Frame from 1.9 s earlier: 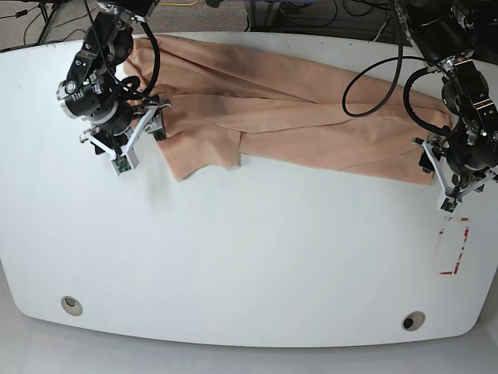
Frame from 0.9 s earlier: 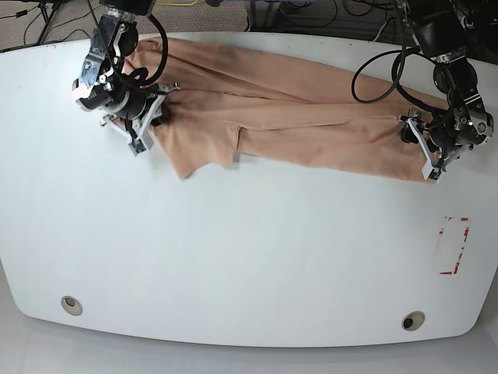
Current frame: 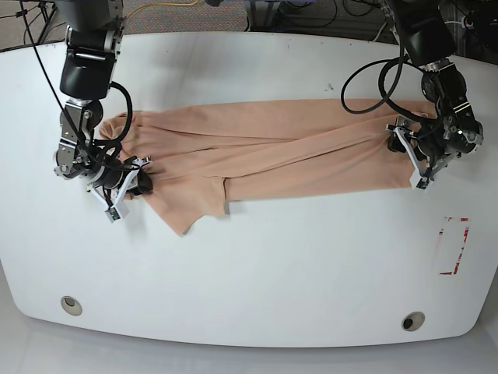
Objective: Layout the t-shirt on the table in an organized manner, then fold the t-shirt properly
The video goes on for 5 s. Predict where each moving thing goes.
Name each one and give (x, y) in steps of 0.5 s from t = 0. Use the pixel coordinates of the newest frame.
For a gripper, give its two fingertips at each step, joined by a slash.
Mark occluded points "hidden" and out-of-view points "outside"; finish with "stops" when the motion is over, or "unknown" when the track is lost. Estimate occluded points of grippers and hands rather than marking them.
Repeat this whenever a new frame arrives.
robot's left gripper: (413, 157)/(391, 150) (409, 169)/(387, 162) (417, 198)/(394, 190) (419, 199)/(396, 192) (420, 199)/(397, 191) (420, 198)/(397, 191) (420, 198)/(397, 191) (420, 198)/(397, 191) (419, 195)/(396, 187) (416, 191)/(394, 184) (415, 188)/(392, 181)
robot's right gripper: (144, 188)/(139, 190) (137, 192)/(122, 197) (162, 222)/(131, 229) (180, 226)/(152, 232) (176, 226)/(173, 226) (172, 233)/(171, 233) (191, 208)/(190, 208) (198, 170)/(198, 170) (206, 131)/(196, 140) (184, 154)/(170, 163) (209, 151)/(192, 159)

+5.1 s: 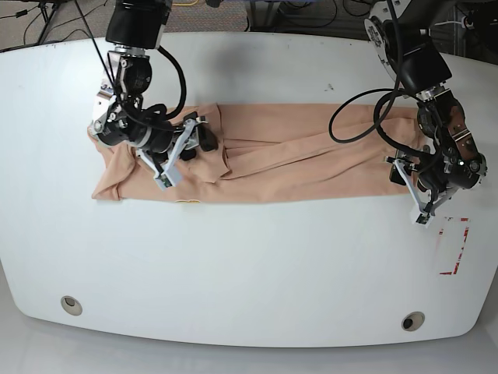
robot's left gripper: (415, 188)/(393, 181) (416, 192)/(393, 185) (420, 197)/(398, 191) (394, 187)/(373, 179) (393, 167)/(372, 159) (400, 167)/(379, 159) (400, 164)/(380, 156) (401, 167)/(381, 161) stops
robot's right gripper: (214, 149)/(196, 156) (199, 176)/(184, 186) (129, 185)/(116, 190) (127, 202)/(115, 206) (121, 197)/(93, 204) (115, 195)/(110, 196) (102, 194)/(96, 194) (98, 191)/(92, 192) (98, 192)/(93, 192) (90, 190)/(68, 188) (66, 195)/(50, 190)

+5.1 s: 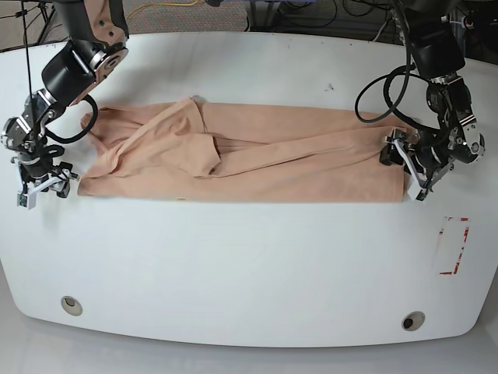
robot's left gripper: (403, 168)/(383, 161) (404, 167)/(384, 161) (404, 168)/(384, 161) (404, 168)/(384, 161) (404, 168)/(384, 161) (405, 169)/(385, 163) (406, 171)/(386, 164) (397, 175)/(378, 169) (414, 183)/(393, 182) (427, 167)/(406, 168) (410, 165)/(390, 164)
robot's right gripper: (63, 197)/(48, 191) (56, 199)/(39, 194) (99, 194)/(80, 192) (134, 180)/(115, 180) (89, 159)/(70, 158) (80, 163)/(60, 162) (133, 171)/(119, 172) (136, 168)/(135, 168) stops

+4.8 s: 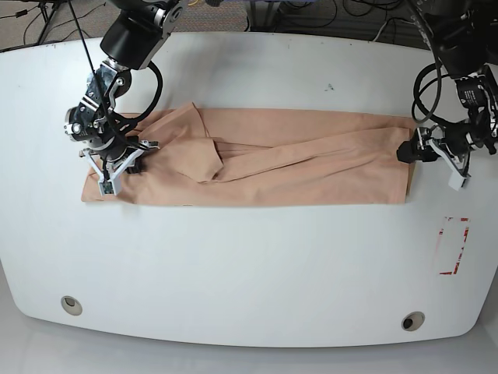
peach t-shirt: (247, 157) (246, 157) (246, 157) (239, 157) (216, 156) (204, 156) (202, 157) (201, 157) (201, 157) (201, 157) (206, 158)
robot's left gripper: (421, 162)/(401, 163) (389, 168)/(373, 168) (385, 171)/(382, 171) (366, 192)/(362, 190) (305, 189)/(301, 186) (268, 186)/(264, 183) (254, 186)/(250, 183) (224, 192)/(209, 175) (260, 212)/(244, 195) (287, 177)/(277, 168) (295, 161)/(287, 154)
robot's right gripper: (136, 168)/(135, 168) (136, 168)/(135, 168) (134, 165)/(133, 165) (134, 165)/(133, 165) (134, 165)/(133, 165) (134, 165)/(133, 165) (134, 165)/(133, 165) (134, 165)/(133, 165) (134, 165)/(133, 165) (135, 165)/(134, 165) (124, 174)/(123, 174)

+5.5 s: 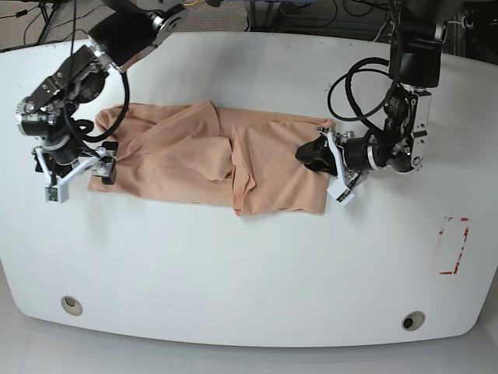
peach t-shirt: (213, 158) (222, 161) (222, 161) (226, 162) (231, 163) (245, 165) (265, 168) (277, 169) (282, 169) stops
robot's right gripper: (109, 183)/(74, 179) (111, 169)/(89, 158) (140, 164)/(118, 154) (166, 169)/(147, 164) (160, 175)/(158, 175) (183, 182)/(181, 183) (238, 192)/(235, 193) (281, 191)/(278, 192) (298, 185)/(290, 189) (337, 172)/(311, 190) (314, 174)/(292, 191)

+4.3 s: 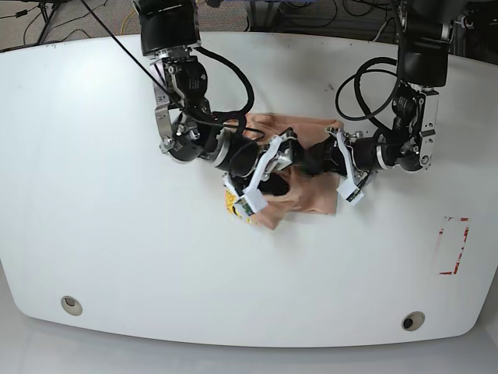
robot's left gripper: (319, 163)/(311, 157) (316, 163)/(309, 158) (315, 166)/(304, 159) (315, 172)/(300, 160) (361, 183)/(346, 169) (408, 183)/(392, 171) (417, 175)/(400, 164) (416, 170)/(399, 158) (415, 164)/(399, 153) (414, 175)/(398, 164) (408, 173)/(391, 162)
robot's right gripper: (314, 179)/(287, 193) (332, 171)/(309, 189) (281, 181)/(260, 194) (267, 178)/(247, 190) (285, 182)/(265, 195) (297, 183)/(276, 196) (296, 184)/(294, 185) (336, 204)/(334, 206) (348, 196)/(320, 216) (317, 153)/(293, 172) (313, 133)/(289, 153)

